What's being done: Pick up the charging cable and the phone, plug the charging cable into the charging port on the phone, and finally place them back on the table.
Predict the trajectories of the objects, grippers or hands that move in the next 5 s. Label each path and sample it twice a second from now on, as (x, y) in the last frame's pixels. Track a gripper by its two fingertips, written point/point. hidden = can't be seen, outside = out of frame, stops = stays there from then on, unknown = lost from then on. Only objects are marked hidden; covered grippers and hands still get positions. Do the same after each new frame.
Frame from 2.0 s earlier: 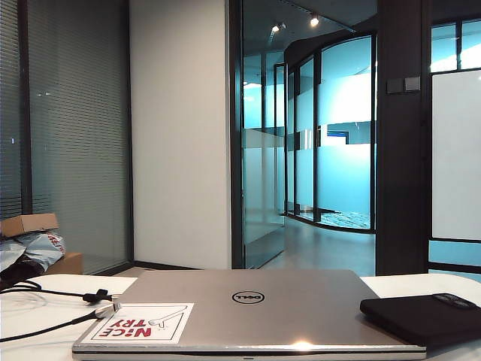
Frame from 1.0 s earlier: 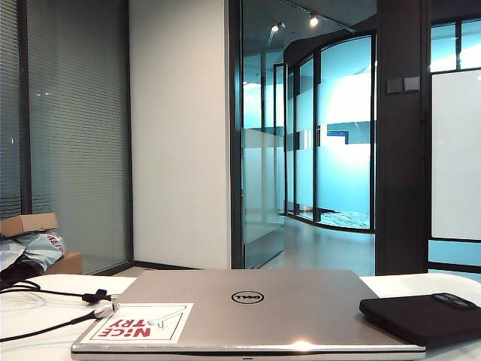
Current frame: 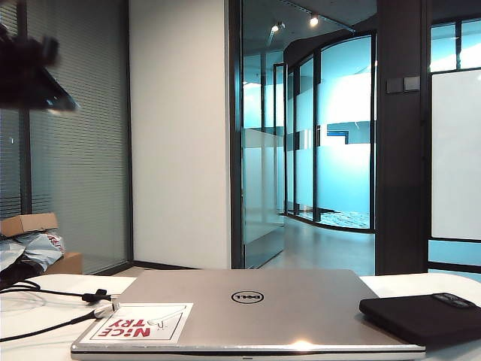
black charging cable with silver plug: (66, 324) (66, 324) (66, 324) (66, 324) (66, 324) (66, 324) (60, 328) (58, 265) (56, 204) (62, 185) (87, 201)
robot's left gripper: (75, 106)/(78, 106) (94, 194)/(96, 195) (82, 219)/(98, 252) (76, 250)/(81, 291) (82, 276)/(86, 320) (90, 279)/(97, 323) (85, 327)/(86, 330) (87, 287)/(88, 289) (93, 166)/(96, 166) (110, 135)/(114, 133) (145, 152)/(148, 151)
robot's right gripper: outside outside outside outside outside outside outside outside outside (442, 17)/(442, 17) (456, 102)/(456, 102)

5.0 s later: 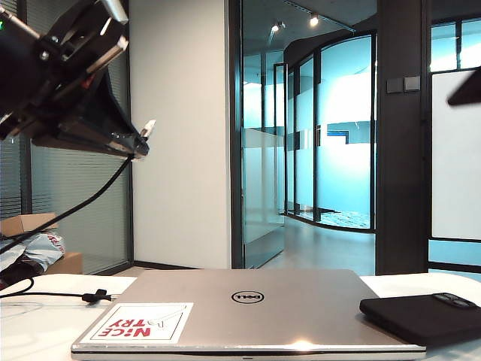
black charging cable with silver plug: (87, 202) (94, 223) (98, 228) (100, 223) stops
black phone: (430, 317) (430, 317) (430, 317) (430, 317) (430, 317) (430, 317) (430, 317) (427, 316) (425, 297) (445, 266) (464, 235)
robot's left gripper: (145, 152)/(148, 150) (151, 166)/(154, 165) (160, 176)/(164, 175) (163, 170)/(166, 169) stops
robot's right gripper: (457, 103)/(457, 103) outside outside outside (458, 279)/outside (450, 295)/outside (443, 300)/outside (435, 298)/(471, 352) (450, 315)/(461, 333) (447, 274)/(450, 279) (478, 213)/outside

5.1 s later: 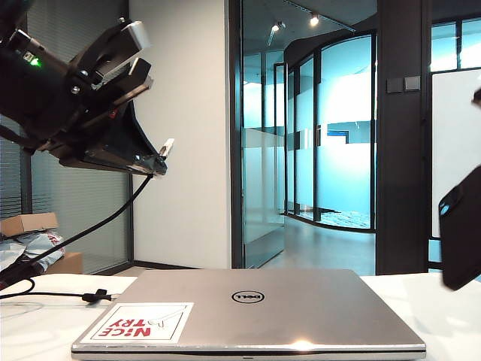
black charging cable with silver plug: (100, 223) (100, 223) (100, 223) (100, 223) (100, 223) (111, 241) (128, 264) (143, 276) (143, 271) stops
black phone: (469, 228) (471, 245) (473, 312) (473, 320) (473, 320) (422, 257) (346, 181) (284, 133) (277, 131) (276, 133) (266, 130)
robot's left gripper: (162, 171)/(166, 170) (162, 171)/(166, 170) (162, 170)/(166, 169) (162, 171)/(166, 170) (162, 171)/(166, 170) (175, 188)/(179, 186) (222, 193)/(226, 190) (248, 194)/(253, 189) (256, 177)/(261, 171) stops
robot's right gripper: outside outside outside outside outside (450, 289)/(454, 291) (323, 181)/(325, 184) (274, 133)/(275, 136) (261, 144)/(263, 148) (256, 141)/(257, 144) (243, 138)/(245, 141)

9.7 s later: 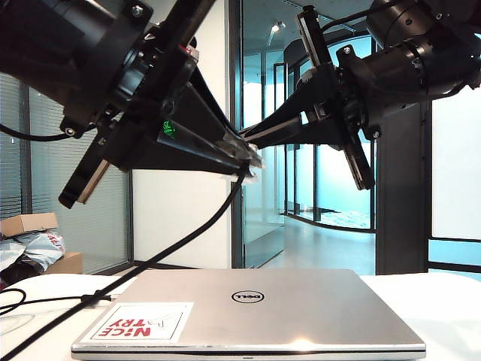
black charging cable with silver plug: (141, 267) (141, 267) (141, 267) (141, 262) (142, 252) (199, 282) (40, 328) (32, 329) (34, 328) stops
black phone: (269, 132) (266, 129) (265, 131) (268, 134) (271, 138) (299, 163) (455, 213) (464, 261) (461, 304) (452, 319) (452, 319)
robot's left gripper: (256, 171)/(260, 166) (256, 171)/(260, 165) (256, 172)/(260, 166) (255, 175)/(260, 170) (257, 172)/(262, 166) (245, 168)/(279, 128) (198, 66)/(201, 63) (141, 67)/(144, 65) stops
robot's right gripper: (248, 140)/(249, 143) (247, 138)/(248, 141) (244, 139)/(245, 142) (245, 142)/(246, 146) (247, 149)/(249, 152) (283, 166)/(285, 169) (470, 225)/(474, 227) outside (476, 319)/outside (467, 269)/outside outside

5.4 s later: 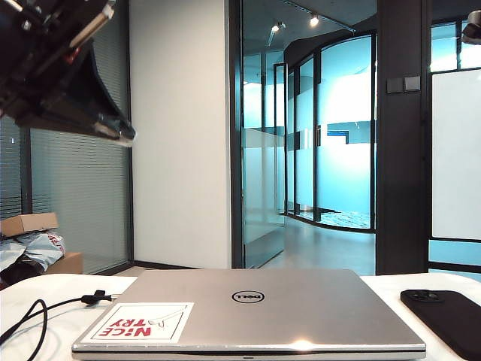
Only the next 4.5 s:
robot's left gripper: (132, 137)/(135, 135) (133, 71)/(136, 69) outside outside outside outside stops

